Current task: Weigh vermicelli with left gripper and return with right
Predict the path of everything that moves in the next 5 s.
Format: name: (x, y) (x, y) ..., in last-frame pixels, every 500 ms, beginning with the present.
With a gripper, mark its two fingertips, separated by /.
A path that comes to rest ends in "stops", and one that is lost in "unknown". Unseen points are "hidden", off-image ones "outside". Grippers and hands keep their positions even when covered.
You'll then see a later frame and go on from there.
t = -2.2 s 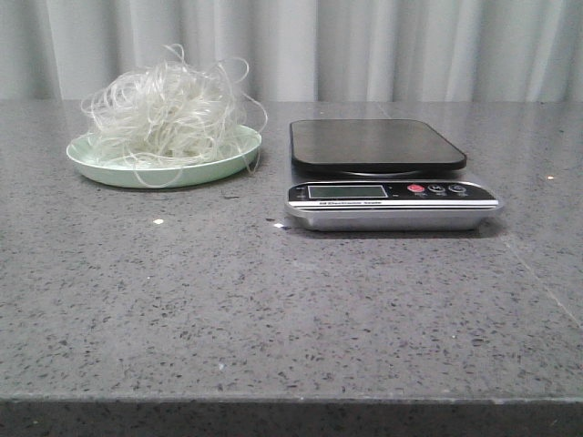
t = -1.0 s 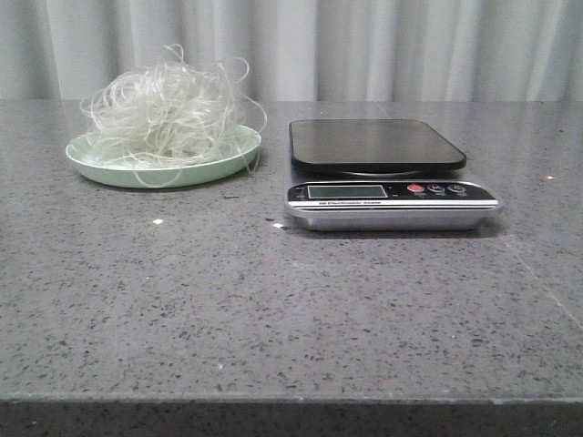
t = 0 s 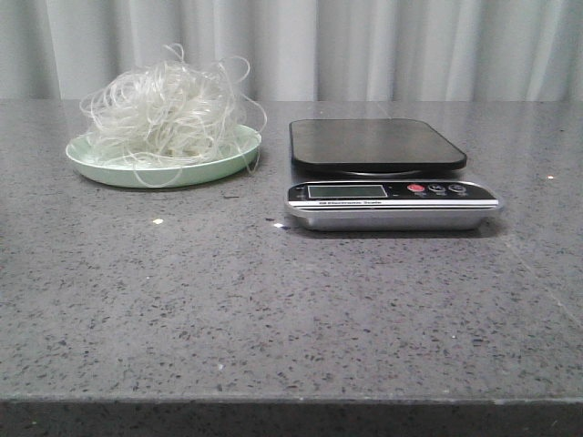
white vermicelli bundle: (167, 117) (167, 117) (167, 117) (168, 118) (171, 121) (174, 120) (171, 100) hidden hidden hidden (376, 101)
left gripper: outside outside outside (163, 64)/(109, 59) (177, 112)/(128, 108) (167, 115)/(141, 113) (167, 84)/(148, 84) outside outside outside (383, 87)/(323, 85)

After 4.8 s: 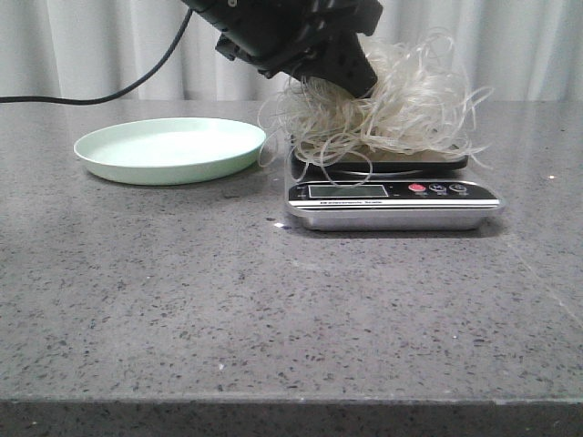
left gripper: (366, 94)/(344, 95) (373, 50)/(301, 53) (349, 1)/(281, 9) outside outside outside outside outside outside outside outside
right gripper: outside outside outside outside outside outside outside outside outside (338, 43)/(407, 62) (336, 92)/(391, 94)

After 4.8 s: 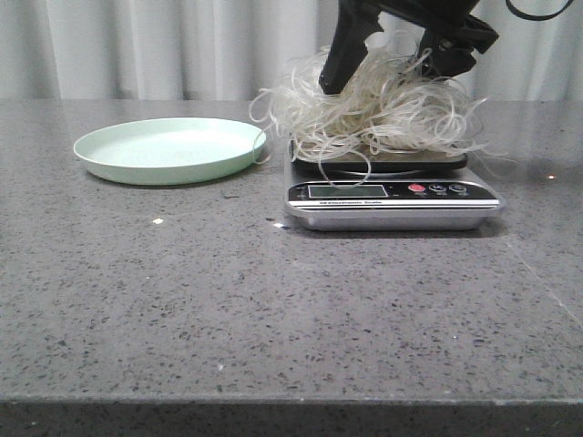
white vermicelli bundle: (373, 106) (372, 107) hidden hidden hidden hidden (166, 109) (169, 117) stops
right gripper: (328, 91)/(401, 94) (347, 93)/(378, 94) outside outside outside outside (143, 64)/(180, 68) (157, 35)/(205, 41) outside outside outside

